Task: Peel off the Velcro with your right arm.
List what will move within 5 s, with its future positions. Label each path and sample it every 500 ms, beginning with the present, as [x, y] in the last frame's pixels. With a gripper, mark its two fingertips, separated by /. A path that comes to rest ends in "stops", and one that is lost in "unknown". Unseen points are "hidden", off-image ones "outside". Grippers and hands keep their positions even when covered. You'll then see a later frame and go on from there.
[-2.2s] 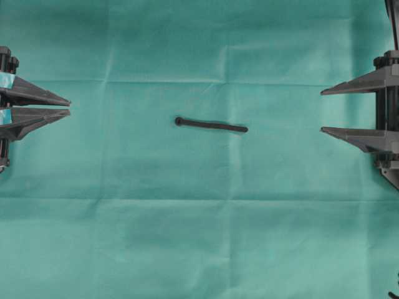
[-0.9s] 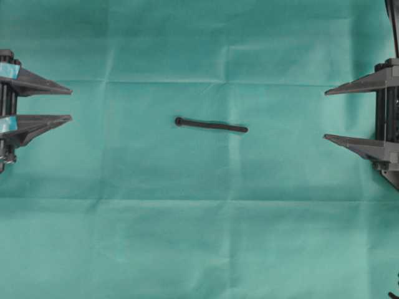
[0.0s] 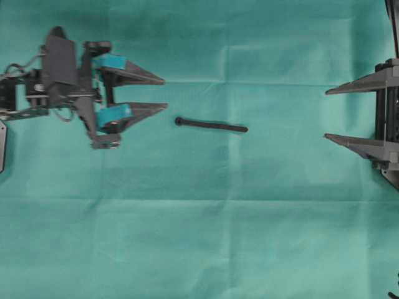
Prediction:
black Velcro strap: [211, 125] [211, 125] [211, 125] [211, 125] [211, 125] [211, 125] [211, 127] [211, 124] [210, 119] [207, 120] [201, 120]
robot's left gripper: [167, 81]/[170, 109] [209, 81]/[212, 109] [217, 90]/[220, 116] [214, 105]/[216, 129] [213, 115]/[215, 138] [216, 120]/[217, 142] [216, 121]/[218, 142] [215, 127]/[215, 131] [216, 118]/[216, 122] [208, 124]/[209, 129] [204, 122]/[206, 127]
robot's right gripper: [333, 138]/[332, 94] [334, 138]/[333, 95] [335, 138]/[333, 94] [335, 138]/[334, 94] [335, 138]/[334, 95] [335, 139]/[334, 96] [336, 139]/[334, 96] [336, 139]/[334, 96] [339, 140]/[338, 95] [336, 140]/[335, 93] [303, 144]/[304, 103]

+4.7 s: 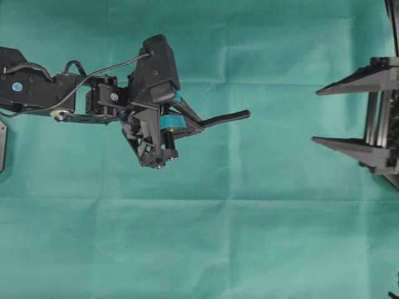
black Velcro strap: [206, 123] [198, 117] [190, 116] [190, 117] [189, 118] [188, 118] [188, 115] [188, 113] [188, 111] [189, 107] [188, 106]
robot's left gripper: [208, 126]/[208, 130] [199, 117]/[200, 121] [190, 116]/[191, 119] [190, 118]/[191, 121] [189, 119]/[190, 122] [188, 119]/[189, 123] [188, 116]/[189, 119] [188, 113]/[189, 117] [188, 111]/[189, 115] [190, 107]/[190, 110] [187, 107]/[187, 110]
robot's right gripper: [320, 141]/[321, 96] [297, 138]/[300, 98] [282, 113]/[283, 100] [262, 106]/[263, 96] [238, 104]/[239, 93] [236, 102]/[236, 92] [235, 103]/[235, 93] [234, 103]/[234, 93] [232, 104]/[233, 94] [226, 107]/[226, 97] [227, 108]/[228, 98]

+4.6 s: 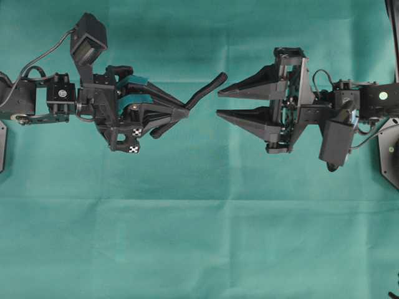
black Velcro strap: [189, 106] [187, 106] [186, 106] [185, 106] [185, 104] [185, 100] [185, 97] stops
robot's left gripper: [189, 106]/[190, 110] [185, 107]/[186, 110] [184, 107]/[185, 110] [184, 107]/[185, 110] [185, 105]/[186, 108] [185, 99]/[186, 103] [185, 97]/[186, 100] [185, 95]/[186, 98] [185, 93]/[186, 96] [185, 93]/[186, 96] [185, 97]/[186, 101]
robot's right gripper: [224, 109]/[224, 98] [234, 106]/[234, 96] [238, 90]/[239, 80] [232, 88]/[233, 77] [226, 89]/[227, 79] [226, 88]/[227, 78] [225, 89]/[226, 78] [224, 89]/[225, 79] [221, 89]/[222, 79] [221, 89]/[222, 79] [218, 81]/[220, 72]

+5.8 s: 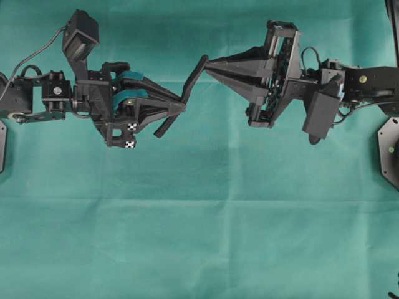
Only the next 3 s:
black Velcro strap: [185, 97] [185, 98] [186, 100] [186, 101] [188, 103] [189, 105] [188, 107]
robot's right gripper: [212, 69]/[212, 68] [214, 75]/[214, 74] [210, 89]/[210, 88] [207, 102]/[207, 101] [202, 116]/[202, 116] [200, 133]/[200, 133] [200, 143]/[200, 143]

